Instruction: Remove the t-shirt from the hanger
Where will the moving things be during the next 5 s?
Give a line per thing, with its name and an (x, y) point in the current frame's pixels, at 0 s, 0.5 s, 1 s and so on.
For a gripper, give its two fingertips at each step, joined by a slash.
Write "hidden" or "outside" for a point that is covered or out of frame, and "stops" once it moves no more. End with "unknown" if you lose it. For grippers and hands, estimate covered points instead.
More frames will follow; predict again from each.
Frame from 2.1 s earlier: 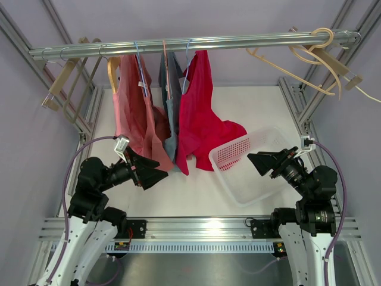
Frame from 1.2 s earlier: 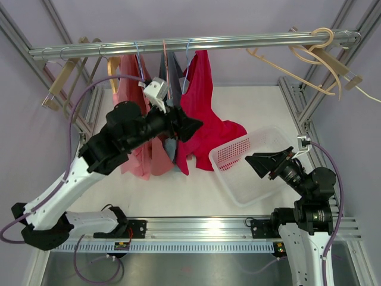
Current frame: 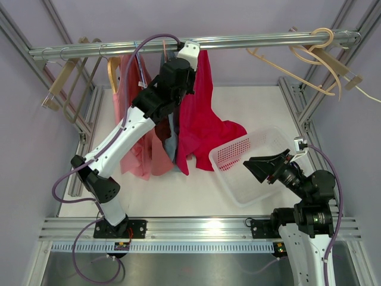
red t-shirt: (204, 122) (204, 122) (198, 121) (192, 124) (188, 125) (188, 128) (188, 131) (181, 131) (173, 139) (179, 152) (183, 152)
grey-blue t-shirt: (171, 110) (171, 110) (172, 110) (173, 110) (173, 110) (173, 110) (173, 110) (176, 114) (183, 120) stops
blue wire hanger: (188, 74) (188, 73) (179, 75) (169, 86) (163, 96) (165, 97) (166, 98) (146, 117) (121, 153) (127, 163) (127, 167)
robot's left gripper: (187, 77)/(189, 77) (187, 75)/(187, 75) (178, 73)/(178, 73) (171, 94)/(171, 94) (164, 100)/(164, 100) (167, 103)/(167, 103) (167, 78)/(167, 78) (144, 103)/(144, 103) (127, 138)/(127, 138) (134, 156)/(134, 156) (133, 154)/(133, 154)
robot's right gripper: (245, 162)/(250, 158) (244, 160)/(249, 157) (237, 161)/(242, 158) (196, 177)/(202, 167) (163, 176)/(173, 164) (160, 183)/(160, 183) (154, 210)/(154, 210) (184, 178)/(184, 178) (209, 131)/(209, 131) (183, 155)/(188, 146) (195, 155)/(195, 155)

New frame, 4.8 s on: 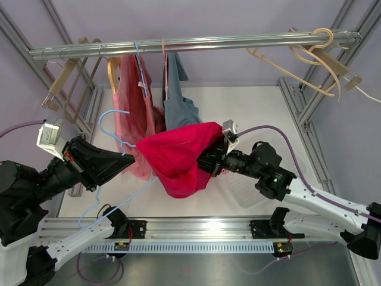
red t-shirt: (180, 155) (190, 144) (262, 94) (259, 124) (259, 153) (264, 170) stops
blue wire hanger: (128, 166) (124, 168) (123, 167) (130, 164) (144, 151) (161, 135) (188, 107) (213, 88) (225, 82) (228, 80) (231, 77)
robot's left gripper: (134, 156)/(134, 156) (128, 159)/(128, 159) (114, 162)/(114, 162) (127, 154)/(128, 154) (142, 143)/(142, 143) (164, 120)/(165, 120) (192, 95)/(192, 95) (217, 74)/(217, 75) (226, 73)/(226, 73) (224, 78)/(230, 79) (189, 79)/(209, 84)
robot's right gripper: (187, 157)/(187, 157) (219, 122)/(219, 122) (309, 15)/(309, 15) (267, 81)/(267, 81) (291, 140)/(291, 140) (262, 170)/(263, 171) (252, 162)/(267, 170) (252, 163)/(269, 169) (246, 165)/(263, 169) stops

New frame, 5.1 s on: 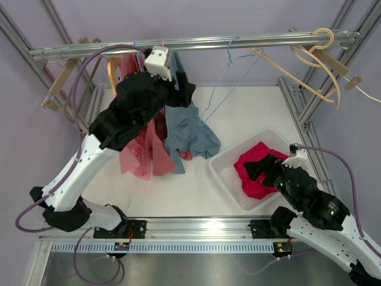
grey-blue t-shirt: (186, 124) (186, 124) (186, 124) (184, 121) (184, 120) (183, 120) (178, 121) (172, 134) (171, 141) (170, 153) (171, 149)
pink wire hanger: (166, 71) (166, 71) (166, 71) (167, 71) (167, 71) (167, 71) (162, 70) (148, 104) (144, 113) (146, 117) (144, 107)
robot's left gripper: (175, 81)/(194, 85) (156, 87)/(169, 89) (161, 79)/(166, 79) (163, 77)/(163, 77) (163, 77)/(166, 78) (164, 78)/(164, 78) (159, 69)/(159, 69) (146, 105)/(146, 105) (143, 115)/(143, 115) (144, 113)/(144, 113) (145, 88)/(145, 88)
robot's right gripper: (245, 163)/(262, 166) (239, 160)/(254, 162) (230, 159)/(244, 159) (228, 158)/(240, 157) (224, 158)/(236, 157) (224, 159)/(236, 157) (211, 164)/(224, 160) (174, 182)/(188, 170) (149, 194)/(162, 177) (142, 208)/(142, 208) (137, 228)/(137, 228)

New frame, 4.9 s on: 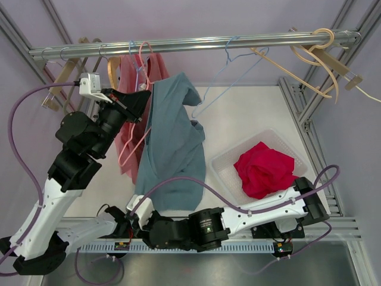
grey-blue t-shirt: (171, 150) (173, 148) (184, 167) (185, 169) (185, 170) (185, 172) (182, 174) (218, 127) (243, 145) (259, 161) (278, 156)
dusty rose t-shirt: (148, 122) (148, 122) (149, 124) (150, 125) (150, 125) (150, 125) (150, 129) (150, 128) (152, 130) stops
pink wire hanger: (146, 105) (133, 119) (123, 171) (121, 178) (113, 177) (97, 169) (105, 169) (118, 167) (123, 167) (127, 164) (132, 158)
robot's left gripper: (147, 90)/(147, 90) (131, 107)/(131, 107) (116, 163)/(116, 163) (109, 178)/(109, 178) (114, 169)/(114, 169) (86, 163)/(86, 163) (97, 159)/(97, 160) (113, 159)/(113, 159) (117, 159)/(117, 159) (125, 153)/(125, 153) (129, 146)/(130, 146)
robot's right gripper: (134, 230)/(134, 230) (161, 208)/(161, 208) (193, 154)/(193, 154) (189, 161)/(189, 161) (192, 178)/(197, 175) (173, 190)/(189, 178) (183, 173)/(183, 173) (258, 91)/(258, 91) (255, 126)/(256, 126) (279, 154)/(280, 154) (301, 141)/(302, 141)

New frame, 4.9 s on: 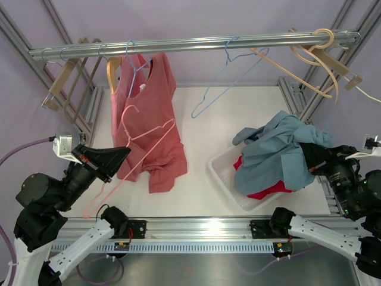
grey-blue t-shirt: (279, 155) (273, 164) (287, 160) (263, 168) (253, 173) stops
pink wire hanger: (132, 159) (132, 157) (134, 156) (137, 154) (143, 146) (158, 127) (176, 103) (185, 89) (189, 83) (199, 75) (194, 77)
robot's left gripper: (129, 147)/(129, 147) (130, 146)/(130, 146) (133, 144)/(133, 144) (133, 144)/(133, 144) (143, 135)/(144, 135) (159, 113)/(159, 113) (180, 89)/(180, 89) (192, 72)/(192, 72) (193, 71)/(193, 71) (180, 80)/(195, 83) (132, 89)/(150, 89)
robot's right gripper: (304, 141)/(304, 141) (299, 155)/(299, 155) (316, 147)/(316, 147) (281, 153)/(281, 153) (252, 172)/(253, 172) (248, 162)/(265, 169) (259, 161)/(277, 167) (254, 164)/(272, 168) (250, 165)/(268, 169) (248, 165)/(265, 168) (247, 162)/(263, 163)

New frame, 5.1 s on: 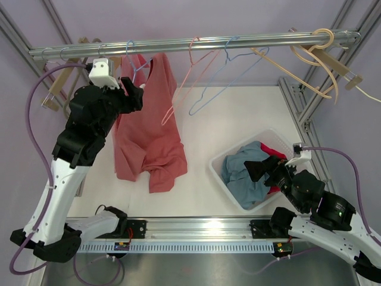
dusty rose t-shirt: (152, 131) (152, 131) (152, 131) (153, 131) (154, 131) (151, 134) (150, 148) (149, 155) (148, 155) (152, 142) (163, 160)
pink wire hanger: (190, 79) (205, 70) (194, 75) (202, 73) (197, 72) (201, 71) (197, 73) (199, 72) (198, 73) (198, 76) (196, 77)
blue wire hanger: (137, 74) (137, 74) (137, 74) (137, 73) (136, 74) (131, 92) (125, 119) (124, 120) (120, 116) (104, 137) (97, 171)
robot's left gripper: (124, 90)/(142, 89) (125, 85)/(135, 84) (132, 83)/(137, 83) (135, 83)/(137, 83) (135, 77)/(135, 77) (130, 98)/(130, 98) (125, 125)/(126, 125) (124, 126)/(124, 126) (122, 95)/(122, 95) (95, 127)/(95, 127) (86, 172)/(87, 172)
robot's right gripper: (246, 161)/(262, 163) (240, 161)/(256, 162) (264, 156)/(284, 160) (266, 155)/(287, 159) (215, 160)/(232, 156) (179, 176)/(195, 164) (131, 206)/(147, 186) (124, 217)/(124, 217) (131, 247)/(131, 247) (155, 223)/(155, 223) (170, 153)/(170, 153)

